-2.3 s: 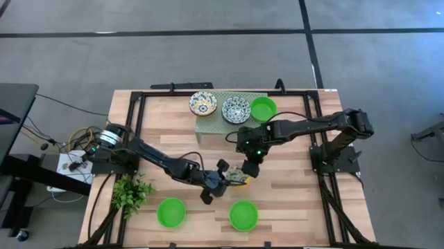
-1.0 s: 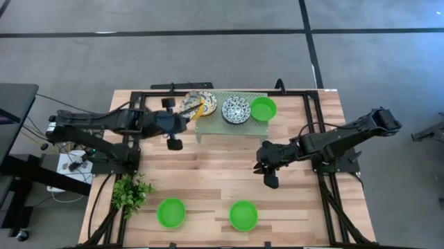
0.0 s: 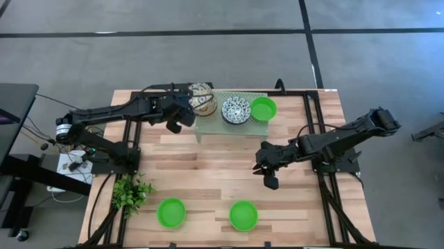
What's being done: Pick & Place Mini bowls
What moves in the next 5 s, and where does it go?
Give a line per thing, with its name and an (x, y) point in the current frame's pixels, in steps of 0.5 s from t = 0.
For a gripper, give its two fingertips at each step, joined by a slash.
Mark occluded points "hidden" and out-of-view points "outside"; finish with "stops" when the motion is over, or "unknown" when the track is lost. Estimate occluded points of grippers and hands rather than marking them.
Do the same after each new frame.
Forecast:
yellow patterned bowl: (200, 96) (200, 100) (200, 102) (201, 102) (201, 102) (201, 102) (202, 102) (204, 102) (207, 102) stops
robot's left gripper: (192, 107)/(192, 108) (192, 112)/(192, 112) (193, 110)/(193, 111) (195, 107)/(193, 111) (187, 98)/(189, 105) (173, 98)/(173, 98) (182, 99)/(182, 99) (192, 103)/(192, 103) (195, 106)/(195, 106) (196, 116)/(196, 116) (197, 128)/(198, 133)
robot's right gripper: (253, 173)/(253, 170) (253, 173)/(253, 170) (253, 173)/(253, 170) (253, 173)/(253, 170) (253, 173)/(253, 170) (253, 173)/(253, 170) (252, 173)/(252, 170) (252, 173)/(252, 170) (253, 173)/(252, 170) (252, 174)/(252, 170) (246, 194)/(247, 187)

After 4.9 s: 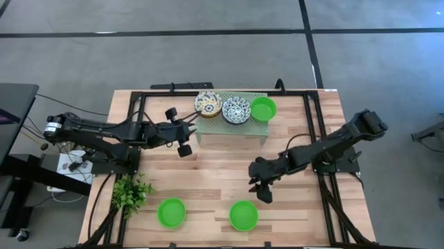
green bowl: (243, 216) (243, 216) (246, 210) (256, 183) (264, 157) (264, 131) (265, 105) (265, 106) (265, 108) (265, 111) (265, 114)
robot's left gripper: (195, 124)/(196, 128) (204, 156)/(204, 162) (208, 173)/(208, 178) stops
robot's right gripper: (249, 191)/(249, 184) (241, 203)/(242, 196) (242, 202)/(243, 196) (251, 198)/(251, 198) (270, 139)/(270, 139) (287, 95)/(287, 94) (274, 96)/(275, 96) (272, 97)/(273, 96) (272, 99)/(273, 97) (271, 101)/(271, 101) (266, 107)/(268, 105)

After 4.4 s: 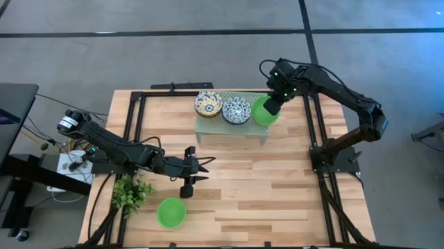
green bowl: (171, 212) (171, 212) (171, 212) (171, 212) (171, 212) (175, 207) (187, 192) (202, 179) (205, 179) (215, 179) (234, 172)
robot's left gripper: (209, 172)/(208, 178) (209, 172)/(208, 178) (208, 174)/(208, 180) (191, 201)/(189, 206) (177, 196)/(177, 203) (172, 189)/(172, 199) (185, 180)/(185, 180) (197, 169)/(198, 170) (202, 169)/(203, 170) (205, 169)/(207, 173) (205, 168)/(207, 173)
robot's right gripper: (272, 100)/(272, 100) (267, 105)/(269, 104) (267, 102)/(269, 99) (266, 123)/(267, 120) (247, 166)/(246, 162) (227, 185)/(224, 180) (216, 196)/(211, 190) (213, 192)/(208, 186) (214, 189)/(211, 186) (218, 189)/(218, 189) (237, 192)/(237, 192)

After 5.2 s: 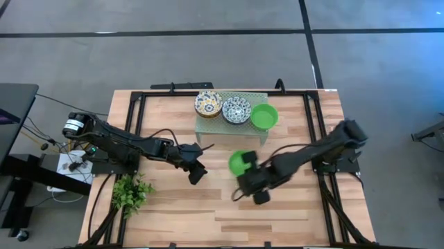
green bowl: (243, 164) (276, 110) (266, 108) (266, 110) (265, 112) (265, 114) (265, 116) stops
robot's left gripper: (205, 168)/(207, 173) (205, 168)/(207, 172) (206, 168)/(208, 172) (206, 167)/(208, 171) (207, 167)/(209, 171) (207, 167)/(209, 171) (207, 167)/(209, 171) (207, 167)/(209, 171) (196, 158)/(196, 158) (173, 147)/(173, 147) (164, 155)/(164, 155)
robot's right gripper: (243, 180)/(243, 180) (269, 126)/(269, 126) (262, 122)/(262, 122) (262, 123)/(262, 123) (260, 129)/(260, 128) (260, 128)/(260, 125) (260, 124)/(260, 121) (262, 129)/(262, 128) (270, 142)/(270, 142) (282, 144)/(282, 144) (285, 148)/(285, 148)

